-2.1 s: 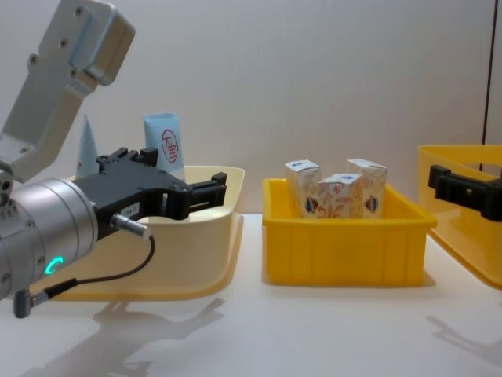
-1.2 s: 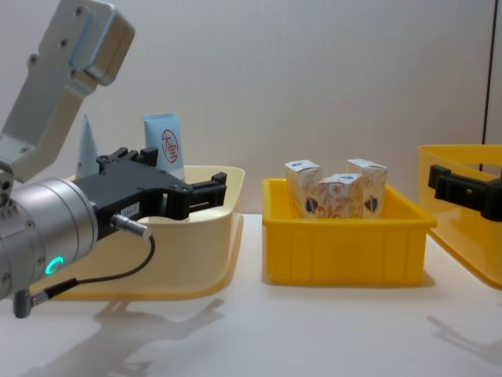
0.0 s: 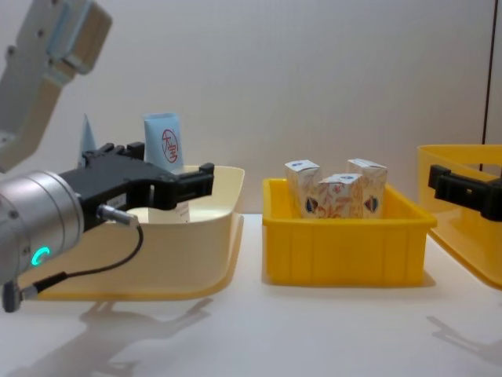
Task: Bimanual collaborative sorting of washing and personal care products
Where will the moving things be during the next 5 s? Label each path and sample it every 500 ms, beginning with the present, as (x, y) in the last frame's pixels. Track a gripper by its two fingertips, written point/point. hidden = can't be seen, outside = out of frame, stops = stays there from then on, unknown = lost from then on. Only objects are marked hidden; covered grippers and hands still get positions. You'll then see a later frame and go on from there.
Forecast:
blue and white facial cleanser tube: (167, 183) (167, 183) (167, 183) (167, 183) (167, 183) (171, 182) (175, 181) (174, 151) (191, 89) (239, 53) (311, 60)
left gripper: (207, 177)/(137, 153) (193, 151)/(124, 139) (186, 151)/(121, 143) (184, 156)/(122, 150) (198, 156)/(139, 151) (196, 156)/(154, 152) (191, 155)/(169, 153) (184, 119)/(162, 120) (199, 53)/(177, 59) (245, 5)/(222, 14) (316, 5)/(293, 13)

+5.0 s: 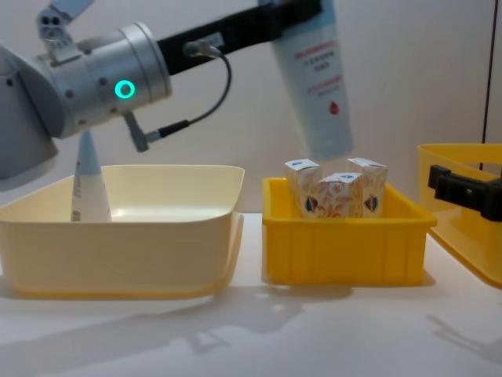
blue and white facial cleanser tube: (311, 60) (348, 72) (361, 78) (365, 81) (366, 81) (366, 82) (365, 83) (363, 84) (398, 73) (457, 55) (496, 29)
left gripper: (316, 5)/(293, 13) (359, 19)/(336, 25) (374, 26)/(351, 32) (379, 28)/(355, 33) (380, 29)/(357, 34) (380, 29)/(357, 34) (383, 28)/(355, 35) (388, 26)/(351, 36) (397, 24)/(339, 37) (403, 23)/(328, 37) (405, 23)/(326, 37)
right gripper: (435, 178)/(500, 170) (433, 177)/(500, 169) (418, 167)/(489, 158) (386, 147)/(454, 137) (353, 146)/(421, 131) (332, 147)/(403, 130) (328, 145)/(391, 129) (332, 142)/(379, 130) (369, 128)/(413, 118) (428, 107)/(471, 101) (468, 77)/(500, 74)

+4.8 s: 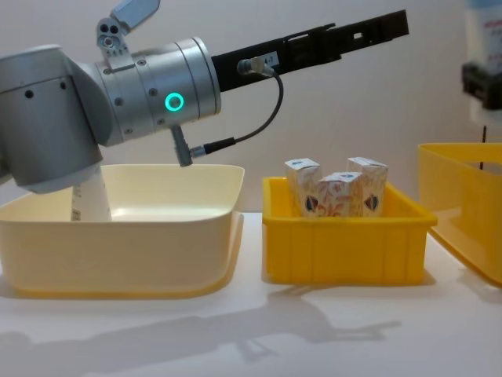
left gripper: (405, 23)/(326, 37) (405, 23)/(326, 37) (405, 23)/(326, 37) (405, 23)/(326, 37) (405, 23)/(326, 37) (405, 23)/(326, 37) (405, 23)/(326, 37) (405, 23)/(326, 37) (402, 28)/(326, 41) (380, 62)/(315, 68) (336, 119)/(275, 112)
right gripper: (468, 77)/(500, 74) outside outside outside outside outside outside outside outside outside (468, 101)/(500, 100)

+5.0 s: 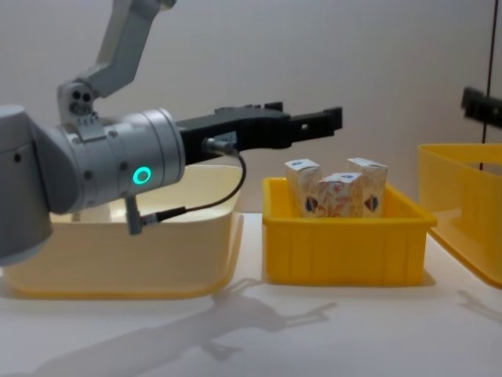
left gripper: (336, 119)/(275, 112) (291, 155)/(228, 139) (245, 180)/(179, 155) (223, 186)/(154, 159) stops
right gripper: (468, 101)/(500, 100) (440, 164)/(500, 157) (435, 178)/(500, 170) (432, 180)/(500, 172) (424, 176)/(495, 168) (406, 170)/(478, 162) (384, 166)/(454, 161) (361, 165)/(431, 161) (343, 169)/(412, 165) (329, 174)/(395, 171) (315, 180)/(381, 178)

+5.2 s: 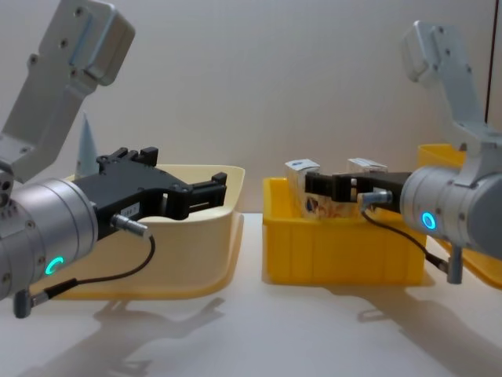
pink floral soap box: (340, 219) (343, 219) (351, 204) (358, 189) (366, 174) (435, 100) (489, 40) hidden hidden hidden hidden
right gripper: (310, 182)/(375, 181) (311, 192)/(366, 189) (323, 179)/(373, 176) (336, 166)/(381, 163) (349, 152)/(388, 150) (426, 70)/(451, 74) (488, 5)/(500, 13) outside outside outside outside

